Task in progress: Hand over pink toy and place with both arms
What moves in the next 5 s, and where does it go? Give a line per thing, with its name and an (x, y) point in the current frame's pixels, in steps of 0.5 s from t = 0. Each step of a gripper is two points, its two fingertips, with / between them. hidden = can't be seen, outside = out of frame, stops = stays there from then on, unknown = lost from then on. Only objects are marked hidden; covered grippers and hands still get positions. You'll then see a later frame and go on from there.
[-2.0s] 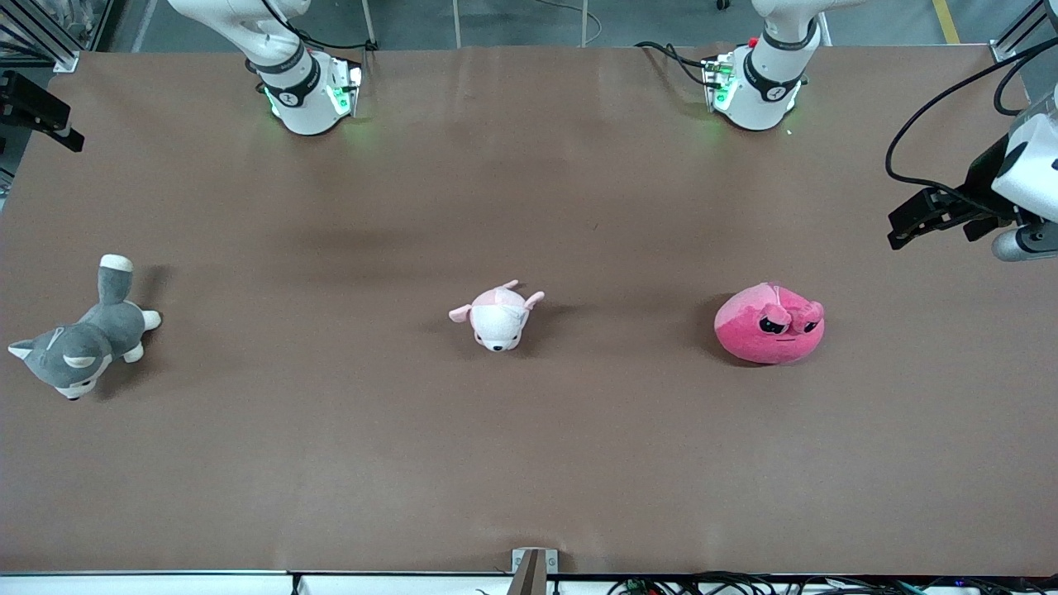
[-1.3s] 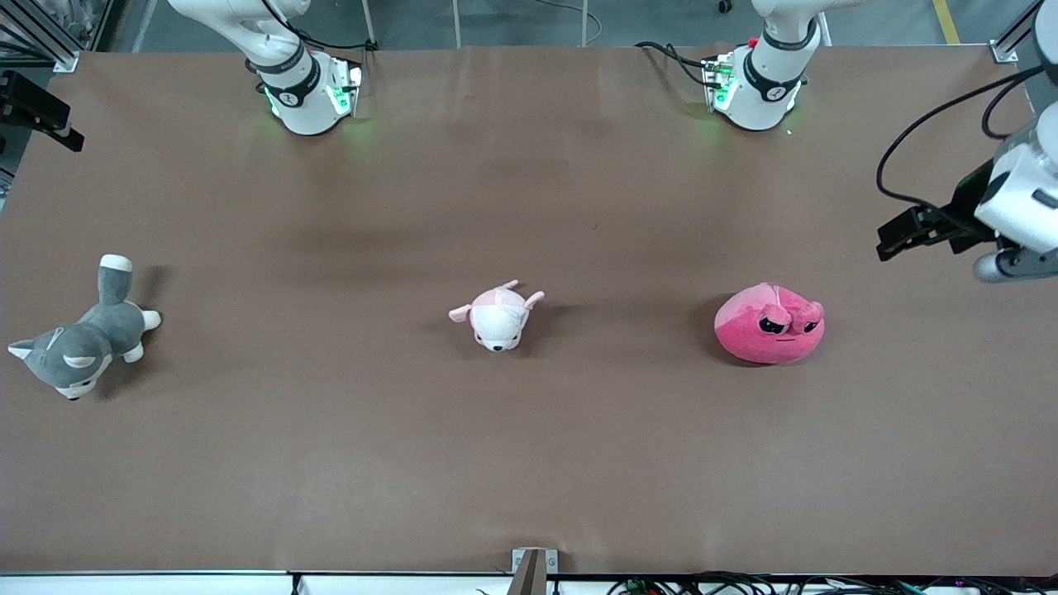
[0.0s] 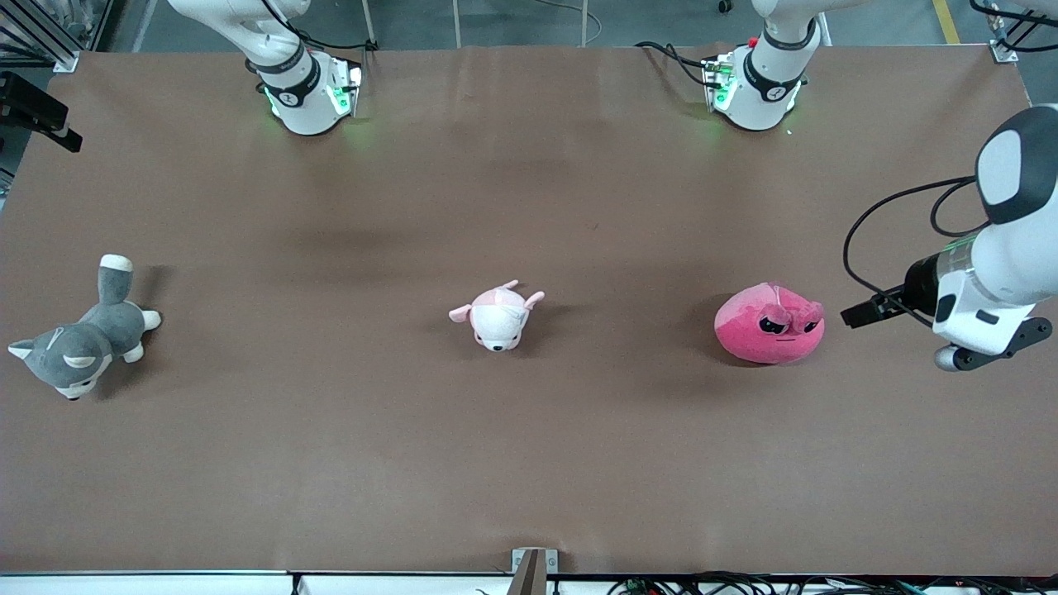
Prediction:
round bright pink plush toy: (769, 324) (769, 324) (769, 324) (769, 324) (769, 324) (769, 324) (768, 324) (767, 323) (753, 328) (712, 328) (610, 302)
robot's left gripper: (847, 318)/(898, 297) (834, 339)/(865, 297) (818, 344)/(843, 298) (807, 345)/(830, 300) (806, 345)/(829, 300) (797, 341)/(820, 297) (795, 333)/(814, 299) (795, 322)/(803, 308) (791, 322)/(795, 316) (739, 313)/(743, 307) (629, 281)/(633, 276)
robot's right gripper: (4, 148)/(78, 146) (2, 147)/(76, 146) (2, 147)/(75, 146) (1, 147)/(75, 146) (1, 147)/(75, 146) (2, 147)/(75, 146) (1, 147)/(74, 146) outside/(65, 181) (8, 227)/(76, 230) (18, 240)/(84, 247) (91, 228)/(139, 262)

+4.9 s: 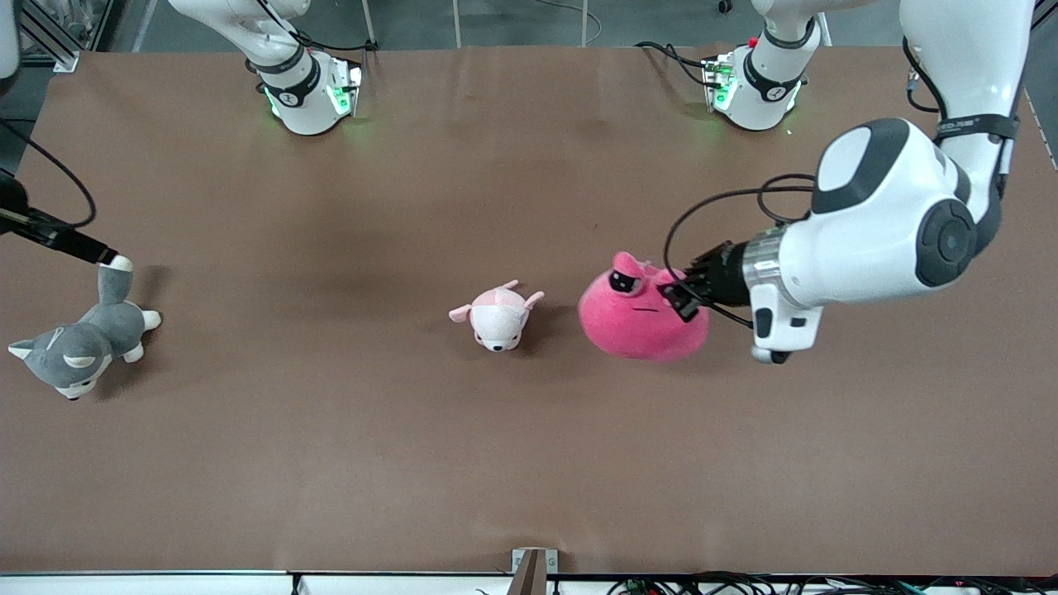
round bright pink plush toy: (643, 309) (528, 286) (438, 268) (420, 271) (411, 272) (409, 274) (411, 275) (412, 276) (414, 277) (413, 277) (402, 271)
robot's left gripper: (658, 290)/(663, 284) (533, 259)/(538, 255) (444, 238)/(449, 235) (415, 244)/(421, 241) (409, 246)/(415, 243) (410, 247)/(415, 244) (410, 248)/(415, 245) (411, 249)/(416, 246) (410, 249)/(416, 246) (410, 249)/(416, 246) (399, 251)/(426, 237)
robot's right gripper: (57, 230)/(111, 257) (189, 214)/(218, 262) (278, 186)/(290, 244) (343, 171)/(333, 233) (381, 197)/(369, 257) (389, 205)/(378, 263) (393, 208)/(383, 260) (390, 209)/(381, 256) (390, 222)/(386, 244) (388, 229)/(386, 237) (385, 230)/(384, 238)

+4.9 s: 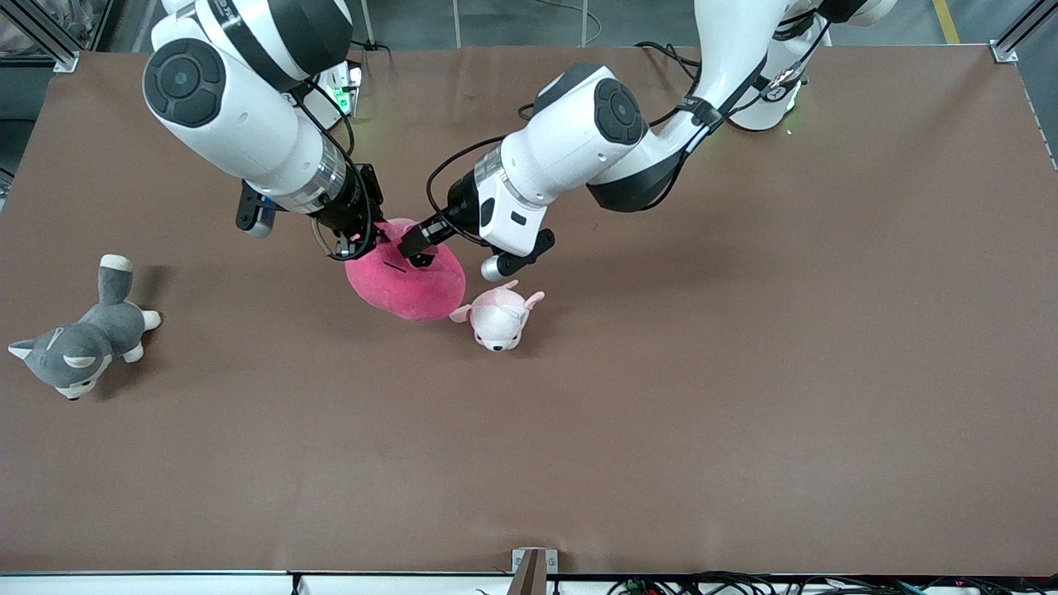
round bright pink plush toy: (405, 269) (383, 278) (320, 294) (294, 293) (290, 298) (290, 302) (287, 308) stops
robot's left gripper: (402, 252)/(424, 240) (406, 245)/(448, 224) (535, 228)/(585, 205) (685, 239)/(741, 220) (797, 261)/(859, 246) (832, 279)/(895, 268) (872, 288)/(938, 280) (900, 250)/(970, 240) (903, 248)/(973, 238) (917, 249)/(987, 238) (914, 250)/(986, 239)
robot's right gripper: (386, 230)/(384, 238) (359, 241)/(359, 249) (291, 262)/(291, 270) (258, 268)/(259, 275) (255, 273)/(256, 278) (264, 277)/(267, 286) (254, 262)/(266, 301) (208, 250)/(227, 297) (118, 253)/(169, 275) (68, 250)/(134, 256) (50, 236)/(118, 242)

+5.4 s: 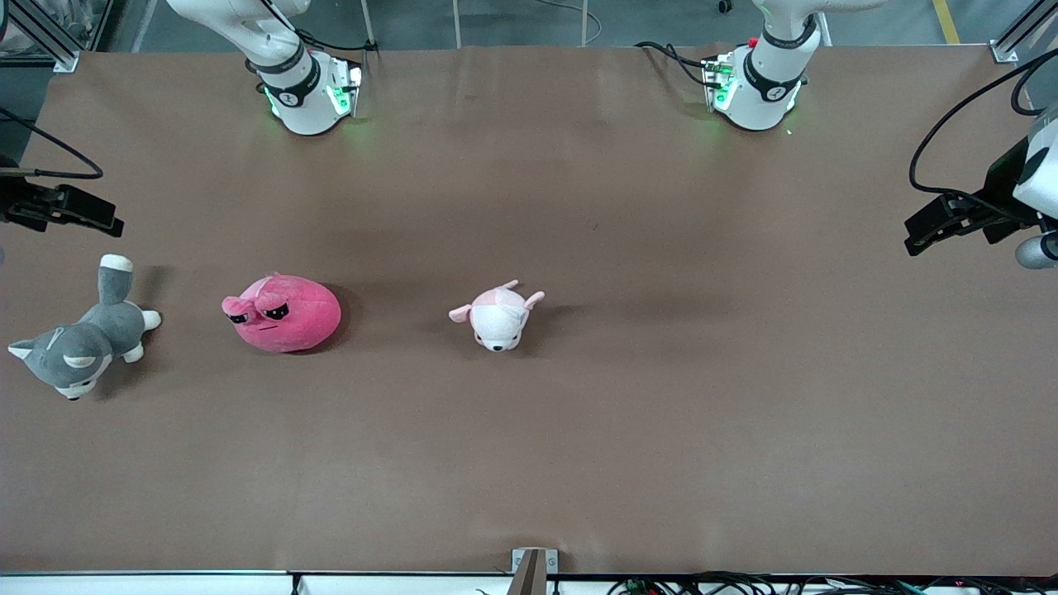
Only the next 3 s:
robot's left gripper: (912, 250)/(984, 239) (924, 245)/(994, 233) (933, 230)/(1005, 223) stops
robot's right gripper: (47, 225)/(117, 230) (52, 208)/(121, 213) (48, 184)/(118, 189) (53, 162)/(122, 166) (49, 147)/(119, 151) (30, 146)/(103, 150) (19, 154)/(94, 159)

